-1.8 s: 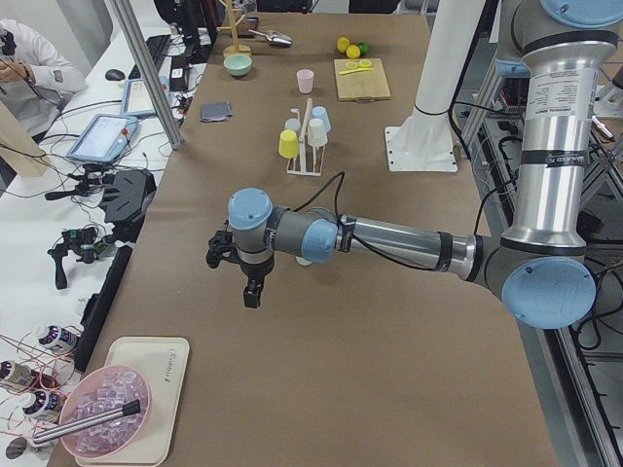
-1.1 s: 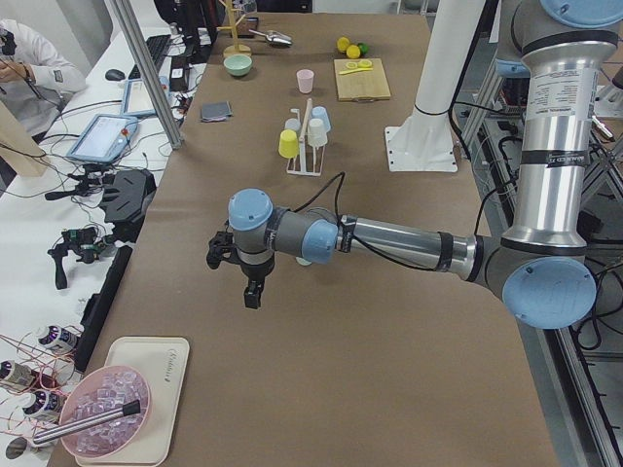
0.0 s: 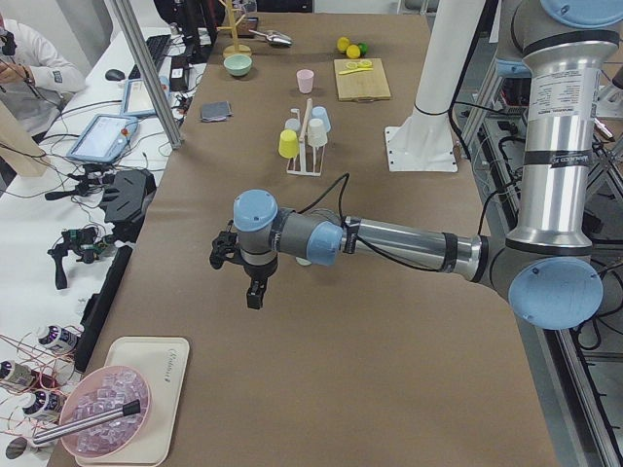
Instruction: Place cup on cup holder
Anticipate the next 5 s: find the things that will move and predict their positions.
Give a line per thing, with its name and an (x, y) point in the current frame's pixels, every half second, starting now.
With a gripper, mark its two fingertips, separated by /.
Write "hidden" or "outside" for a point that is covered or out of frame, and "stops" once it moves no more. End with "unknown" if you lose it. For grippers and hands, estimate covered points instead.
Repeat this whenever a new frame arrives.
robot's left gripper: (259, 306)/(268, 275) (260, 307)/(269, 276) (243, 310)/(254, 280) (214, 313)/(225, 284) (200, 315)/(211, 287) (193, 310)/(203, 283) (200, 277)/(208, 253) (211, 263)/(217, 241) (232, 247)/(237, 226) (254, 242)/(257, 221) (271, 250)/(273, 229)
robot's right gripper: (303, 13)/(303, 6) (302, 13)/(302, 5) (295, 16)/(294, 8) (279, 30)/(279, 21) (269, 45)/(269, 36) (271, 66)/(272, 58) (282, 81)/(281, 73) (290, 84)/(289, 77) (295, 90)/(294, 81) (300, 94)/(298, 85) (301, 93)/(299, 84)

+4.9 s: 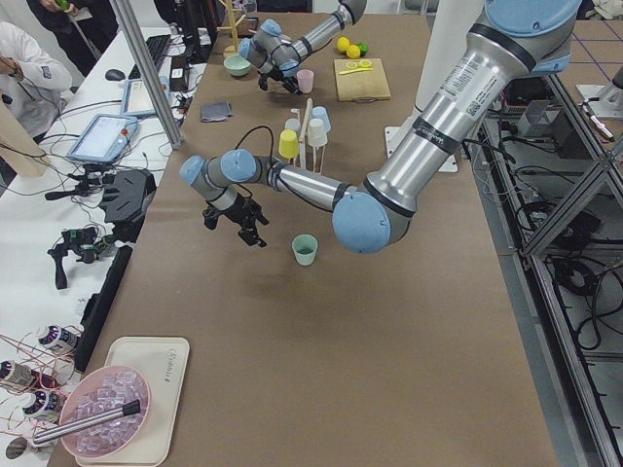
pink cup: (305, 81) (305, 81) (305, 81) (305, 81) (305, 81) (305, 81) (306, 81) (299, 73) (291, 65) (282, 56) (266, 55)
robot's left gripper: (267, 247)/(269, 227) (281, 254)/(284, 234) (289, 258)/(292, 237) (293, 259)/(296, 239) (294, 261)/(296, 240) (295, 262)/(298, 241) (297, 263)/(300, 242) (298, 264)/(301, 243) (301, 262)/(303, 246) (307, 260)/(307, 245) (309, 258)/(309, 243)
robot's right gripper: (301, 93)/(299, 84) (302, 93)/(300, 83) (304, 93)/(302, 83) (305, 92)/(303, 82) (306, 91)/(304, 81) (307, 92)/(305, 82) (308, 91)/(306, 82) (309, 89)/(308, 82) (299, 80)/(298, 73) (283, 67)/(281, 61) (261, 61)/(258, 56)

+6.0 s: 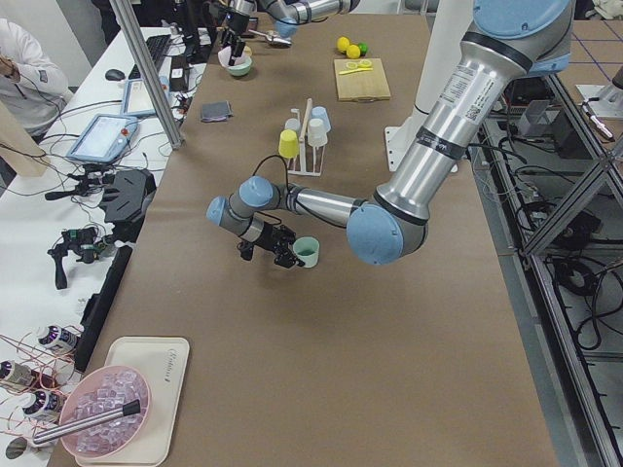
green cup: (307, 252) (297, 248) (288, 243) (278, 238) (268, 232) (258, 227) (241, 214) (224, 202) hidden hidden hidden
pink cup: (230, 57) (248, 66) (266, 75) (274, 80) (278, 85) (282, 89) (288, 95) (294, 100) stops
robot's left gripper: (303, 265)/(303, 250) (295, 263)/(296, 247) (283, 256)/(284, 240) (267, 248)/(267, 231) (255, 242)/(256, 225) (241, 238)/(242, 220) (223, 228)/(223, 210) (210, 216)/(210, 198) (210, 217)/(212, 198) (214, 210)/(216, 191) (217, 187)/(220, 166)
robot's right gripper: (230, 68)/(222, 62) (246, 79)/(236, 73) (267, 80)/(256, 76) (278, 81)/(266, 78) (281, 89)/(269, 86) (281, 94)/(270, 91) (291, 100)/(279, 98) stops

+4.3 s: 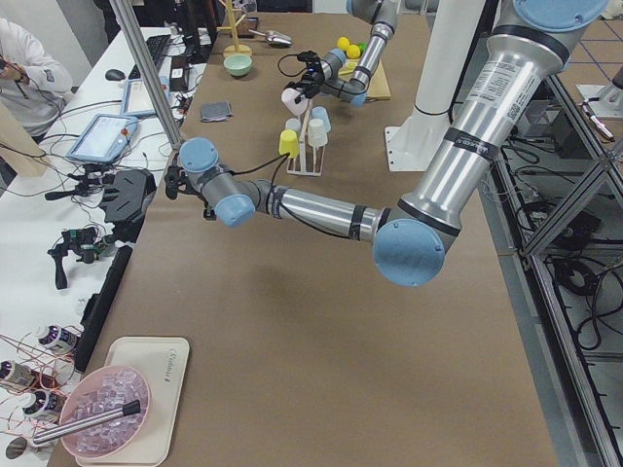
green cup: hidden hidden hidden (252, 148) (267, 134) (286, 124) (302, 118) (300, 116) stops
pink cup: (295, 101) (294, 100) (293, 108) (293, 113) stops
robot's left gripper: (213, 215)/(215, 196) (216, 196)/(219, 176) (221, 172)/(226, 152) (233, 155)/(239, 136) (260, 146)/(268, 129) (278, 131)/(288, 115) (298, 125)/(311, 111) (310, 115)/(322, 102) (294, 116)/(306, 103) (284, 117)/(295, 103) (285, 119)/(297, 105)
robot's right gripper: (293, 102)/(281, 100) (293, 101)/(281, 99) (292, 101)/(280, 99) (295, 99)/(278, 96) (284, 87)/(268, 84) (264, 69)/(249, 65) (254, 71)/(241, 65) (243, 66)/(233, 57) (238, 66)/(231, 55) (241, 64)/(236, 51) (256, 57)/(253, 44)

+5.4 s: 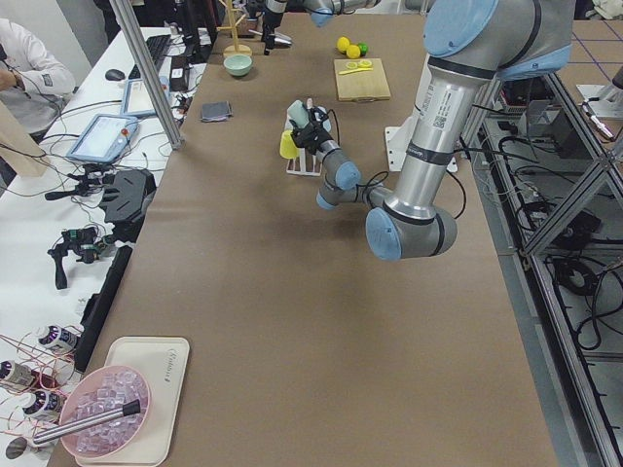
green cup: (299, 114) (306, 115) (311, 116) (311, 116) (311, 116) (311, 117) (307, 120) (306, 123) (307, 125) (308, 126) hidden
robot's left gripper: (292, 119)/(303, 105) (296, 118)/(307, 104) (304, 121)/(316, 108) (305, 125)/(317, 112) (305, 123)/(316, 110) (300, 121)/(312, 107) (297, 126)/(309, 112) (297, 128)/(308, 114) (296, 128)/(307, 115) (293, 131)/(306, 115) (289, 133)/(305, 113)
robot's right gripper: (267, 54)/(264, 41) (275, 44)/(272, 32) (283, 31)/(278, 19) (289, 20)/(285, 10) (295, 12)/(293, 4) outside outside stops

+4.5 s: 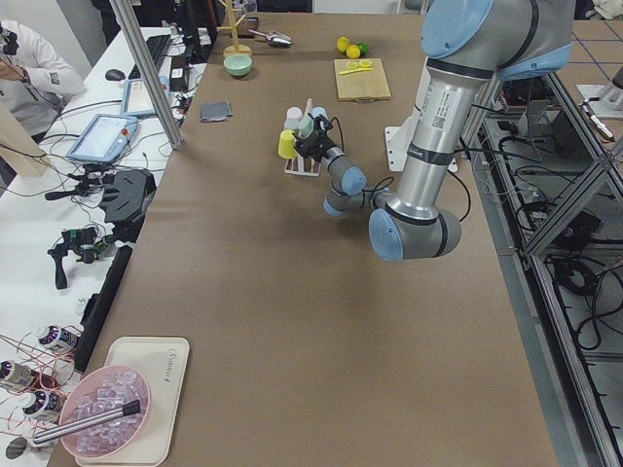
green cup: (308, 126) hidden hidden (316, 147) stops
robot's left gripper: (293, 130)/(306, 115) (290, 133)/(305, 113) (271, 132)/(287, 112) (233, 157)/(245, 136) (220, 194)/(229, 173) (222, 233)/(228, 213) (227, 267)/(230, 247) (218, 287)/(221, 265) (216, 292)/(220, 269) (245, 315)/(250, 290) (283, 352)/(290, 323)

